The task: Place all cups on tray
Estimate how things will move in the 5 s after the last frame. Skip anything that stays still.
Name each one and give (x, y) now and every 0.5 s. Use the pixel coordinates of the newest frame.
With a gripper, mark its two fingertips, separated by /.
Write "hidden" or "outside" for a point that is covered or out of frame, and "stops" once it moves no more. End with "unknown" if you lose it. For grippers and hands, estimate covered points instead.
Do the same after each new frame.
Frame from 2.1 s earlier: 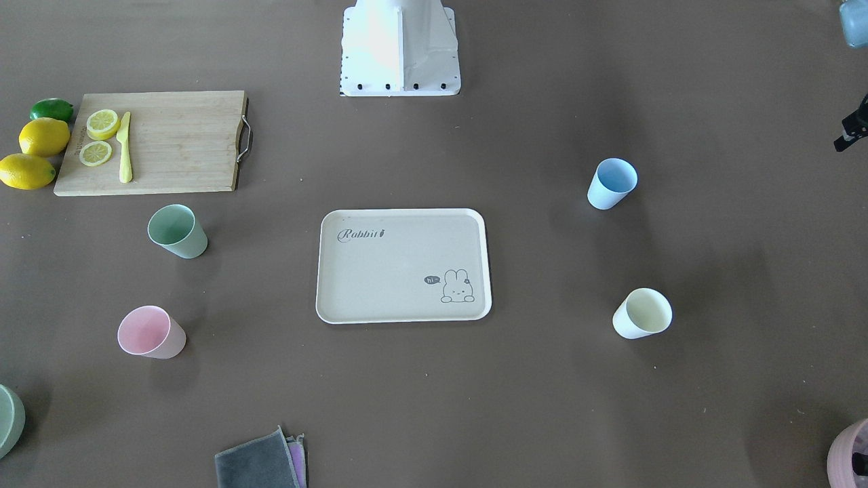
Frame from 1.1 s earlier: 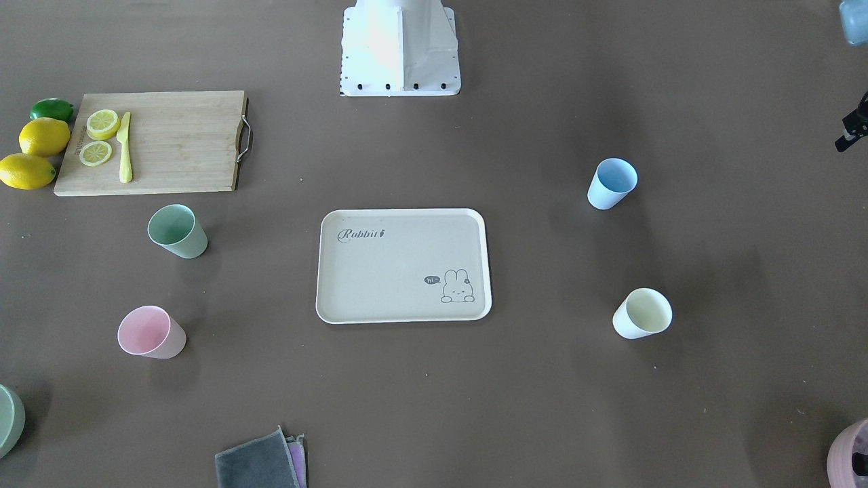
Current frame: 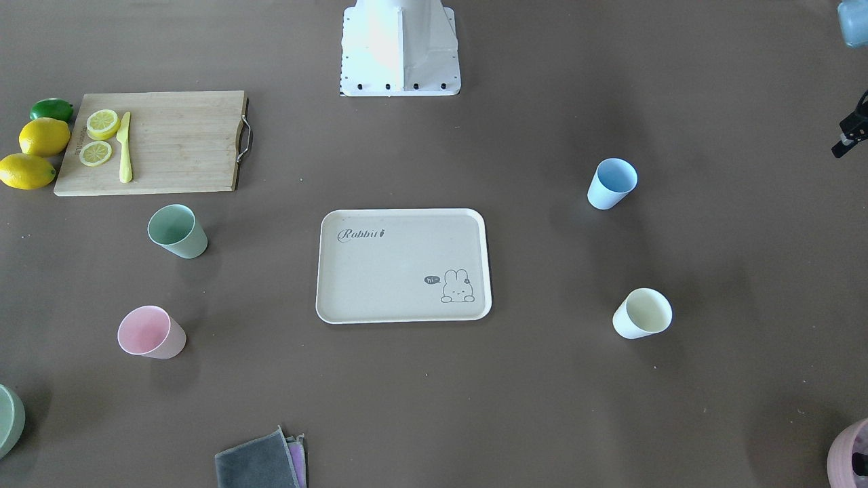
green cup: (178, 232) (178, 232) (178, 232) (178, 232) (178, 232) (178, 232) (181, 231) (202, 227) (252, 222) (305, 216) (358, 209)
robot's left gripper: outside/(838, 154) outside/(837, 155) outside/(838, 157) outside/(838, 158) outside/(838, 158) outside/(838, 159) outside/(838, 159) outside/(838, 161) outside/(837, 163) (859, 184)/(813, 178) (791, 196)/(747, 192)
robot's right gripper: outside outside outside (37, 195)/outside (129, 207)/(85, 224) (161, 218)/(121, 231) (168, 228)/(140, 237) (163, 232)/(162, 232) (244, 226)/(242, 226) (329, 201)/(328, 202) (344, 210)/(342, 210)

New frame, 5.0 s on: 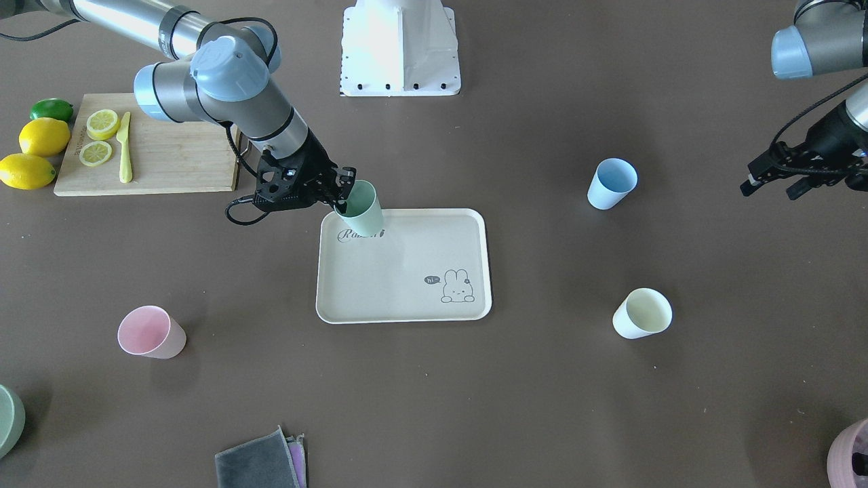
blue cup: (612, 183) (612, 183) (602, 184) (573, 188) (545, 192) (506, 203) (449, 228) (437, 236) (431, 240) stops
pink cup: (152, 332) (152, 332) (152, 332) (152, 332) (152, 332) (152, 332) (152, 332) (152, 332) (162, 331) (206, 324) (276, 309)
robot's left gripper: (789, 196)/(745, 192) (723, 188)/(682, 183) (674, 184)/(634, 179) (644, 183)/(611, 178) (604, 186)/(603, 185) (522, 202)/(521, 202) (468, 229)/(467, 229) (453, 234)/(444, 234) (505, 231)/(455, 229) (671, 282)/(616, 274) (747, 326)/(691, 319)
robot's right gripper: (344, 210)/(342, 210) (351, 215)/(337, 216) (340, 221)/(295, 225) (326, 228)/(280, 231) (288, 239)/(241, 242) (205, 275)/(154, 281) (147, 317)/(93, 322) (145, 332)/(93, 334) (154, 327)/(120, 328) (179, 331)/(177, 331) (276, 300)/(274, 300)

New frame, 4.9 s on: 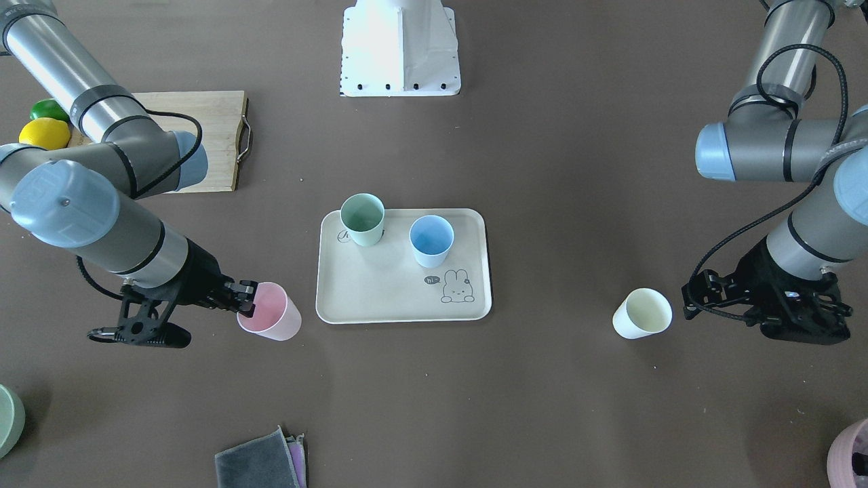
pink cup: (269, 312) (300, 299) (332, 286) (357, 277) stops
cream cup: (643, 313) (637, 316) (630, 318) (605, 316) (510, 296) (441, 282) stops
robot's left gripper: (745, 320)/(689, 314) (717, 323)/(665, 317) (685, 320)/(655, 317) (625, 323)/(624, 323) (506, 300)/(505, 300) (470, 284)/(454, 284) (591, 287)/(541, 283) (734, 281)/(679, 271) (848, 252)/(791, 238) outside/(836, 213) outside/(844, 201)
robot's right gripper: (252, 311)/(251, 311) (317, 278)/(315, 278) (340, 270)/(325, 270) (320, 278)/(272, 280) (280, 282)/(231, 284) (235, 286)/(185, 290) (171, 293)/(119, 299) (90, 290)/(36, 299) outside outside outside

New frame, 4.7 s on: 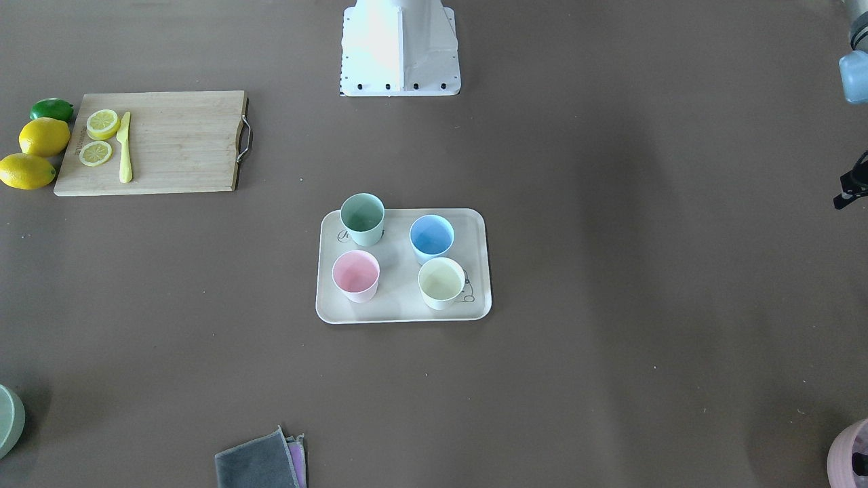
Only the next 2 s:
robot's left gripper: outside/(840, 205) outside/(848, 201) outside/(852, 203) outside/(857, 200) outside/(859, 199)

